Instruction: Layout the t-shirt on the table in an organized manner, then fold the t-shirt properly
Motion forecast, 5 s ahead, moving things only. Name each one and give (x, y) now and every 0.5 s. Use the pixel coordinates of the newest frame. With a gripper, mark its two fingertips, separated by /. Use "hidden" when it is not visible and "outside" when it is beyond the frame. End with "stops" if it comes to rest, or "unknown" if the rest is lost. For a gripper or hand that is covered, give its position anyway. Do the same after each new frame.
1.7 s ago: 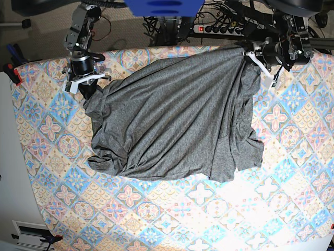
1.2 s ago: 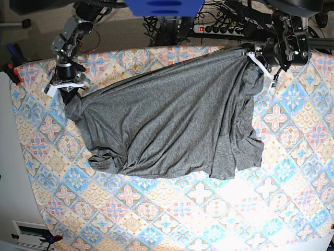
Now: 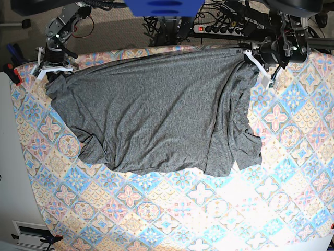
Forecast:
robot's left gripper: (254, 61)/(253, 61) (257, 63)/(255, 63) (254, 64)/(253, 64) (253, 64)/(251, 63) (254, 63)/(252, 63) (262, 66)/(253, 65) (247, 64)/(244, 63) (260, 80)/(236, 74) (254, 92)/(228, 85) (244, 119)/(243, 119) (280, 124)/(279, 123)
robot's right gripper: (47, 60)/(47, 59) (48, 66)/(48, 65) (52, 59)/(47, 56) (48, 65)/(38, 59) (48, 61)/(38, 56) (48, 61)/(38, 56) (48, 62)/(38, 56) (53, 66)/(43, 61) (53, 66)/(43, 61) (53, 67)/(43, 61) (59, 121)/(47, 118)

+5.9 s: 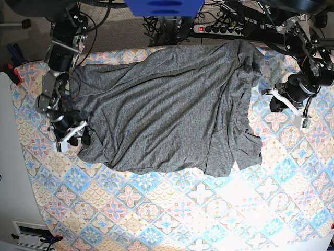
grey t-shirt: (167, 110) (167, 110) (167, 110) (167, 112) (167, 115) (166, 117) (162, 119) (162, 119) (161, 119) (159, 119) (155, 118)
robot's left gripper: (277, 112)/(276, 112) (272, 111)/(272, 111) (273, 112)/(272, 112) (273, 111)/(272, 111) (272, 106)/(271, 106) (271, 102)/(271, 102) (268, 98)/(267, 98) (267, 101)/(267, 101) (268, 102)/(268, 102) (270, 102)/(270, 102) (271, 107)/(271, 107)
robot's right gripper: (81, 129)/(72, 129) (85, 147)/(76, 146) (94, 140)/(85, 140) (98, 140)/(98, 140) (94, 160)/(93, 160) (63, 159)/(63, 159) (70, 161)/(58, 157) (44, 139)/(31, 136) (65, 116)/(51, 114) (61, 92)/(48, 89) (57, 85)/(56, 85)

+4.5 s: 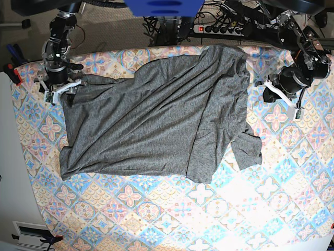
grey t-shirt: (159, 119) (155, 118) (152, 116) (148, 117) (144, 121) (135, 120) (128, 119) stops
robot's left gripper: (270, 102)/(270, 102) (271, 107)/(271, 107) (231, 148)/(230, 148) (224, 125)/(224, 125) (228, 124)/(228, 124) (228, 125)/(228, 124) (249, 127)/(248, 127) (248, 136)/(247, 136) (265, 137)/(255, 133) (253, 136)/(242, 132) (248, 132)/(243, 130)
robot's right gripper: (61, 92)/(48, 89) (57, 85)/(56, 85) (54, 83)/(53, 83) (43, 75)/(42, 74) (38, 94)/(37, 93) (29, 82)/(28, 82) (25, 77)/(22, 73) (32, 80)/(25, 75) (33, 77)/(26, 72) (33, 74)/(26, 69) (33, 74)/(26, 69)

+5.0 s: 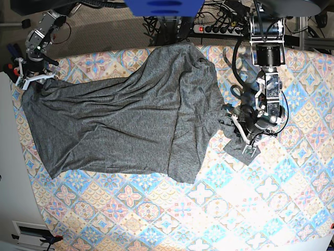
robot's left gripper: (248, 132)/(243, 130) (243, 106)/(242, 105) (246, 59)/(245, 59) (241, 39)/(240, 38) (210, 42)/(209, 41) (167, 43)/(167, 42) (170, 54)/(169, 53) (224, 94)/(223, 94) (255, 95)/(254, 95) (263, 143)/(262, 142) (194, 166)/(193, 165)
robot's right gripper: (33, 74)/(26, 69) (31, 77)/(23, 72) (35, 75)/(28, 70) (37, 74)/(29, 70) (41, 74)/(34, 69) (41, 74)/(34, 69) (44, 77)/(36, 73) (44, 77)/(37, 73) (60, 84)/(52, 81) stops

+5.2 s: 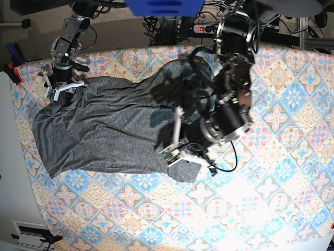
robot's left gripper: (164, 155)/(163, 154) (123, 116)/(123, 115) (108, 109)/(108, 100) (181, 129)/(177, 124) (235, 99)/(229, 95) (246, 88)/(240, 86) stops
robot's right gripper: (63, 84)/(54, 81) (63, 84)/(54, 81) (62, 84)/(54, 81) (49, 100)/(39, 97) (108, 94)/(92, 97) (114, 95)/(98, 99) (131, 98)/(114, 104) (131, 101)/(114, 107) (131, 101)/(115, 107) (125, 99)/(118, 101) (100, 110)/(99, 111)

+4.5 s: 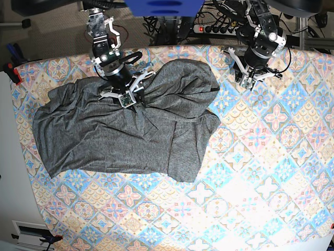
grey t-shirt: (126, 124) (124, 125) (113, 127) (104, 130) (100, 131) (99, 132) (101, 133) (103, 133) (104, 132) (109, 132) (130, 129)
robot's left gripper: (246, 89)/(240, 86) (244, 88)/(238, 86) (244, 89)/(239, 86) (244, 89)/(238, 87) (242, 90)/(236, 87) (239, 90)/(233, 88) (229, 99)/(224, 96) (217, 112)/(211, 108) (154, 147)/(150, 141) (142, 127)/(137, 117) (190, 117)/(190, 116)
robot's right gripper: (125, 99)/(118, 101) (100, 110)/(99, 111) (49, 115)/(47, 115) (15, 102)/(13, 102) outside outside outside (11, 113)/(9, 112) (21, 113)/(7, 107) stops

